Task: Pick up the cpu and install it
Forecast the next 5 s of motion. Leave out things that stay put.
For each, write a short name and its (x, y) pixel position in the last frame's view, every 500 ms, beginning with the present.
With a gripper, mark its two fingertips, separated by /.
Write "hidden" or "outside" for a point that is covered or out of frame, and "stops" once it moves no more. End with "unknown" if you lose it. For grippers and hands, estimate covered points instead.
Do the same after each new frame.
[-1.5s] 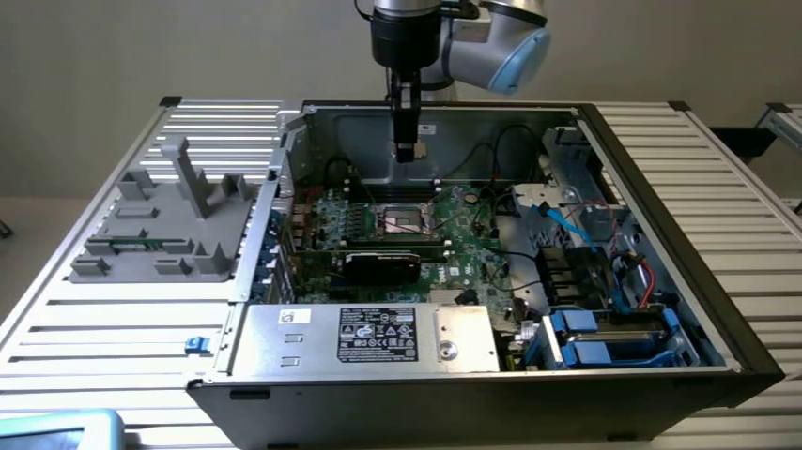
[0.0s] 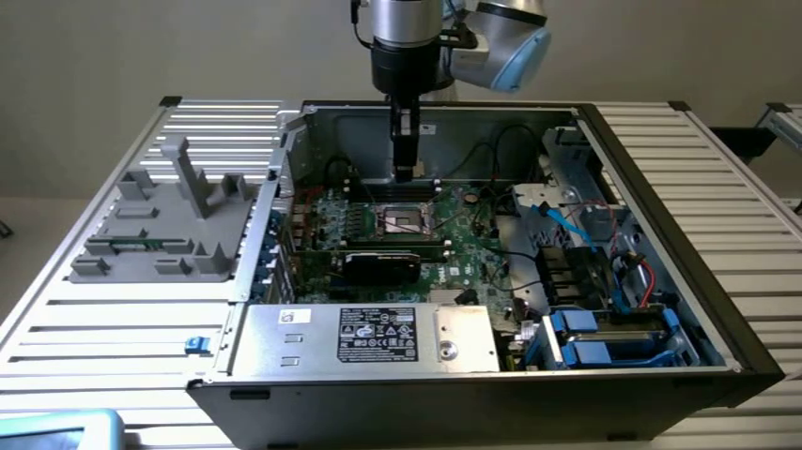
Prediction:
square CPU chip: (405, 169) (405, 175) (405, 181) (404, 187) (403, 192) (403, 198) (403, 202) (403, 206) (403, 209) stops
gripper: (404, 180)/(403, 159) (404, 187)/(403, 166) (404, 193)/(403, 171) (403, 198)/(403, 176) (403, 202)/(403, 181) (403, 207)/(402, 185) (403, 211)/(402, 190) (403, 215)/(402, 193) stops

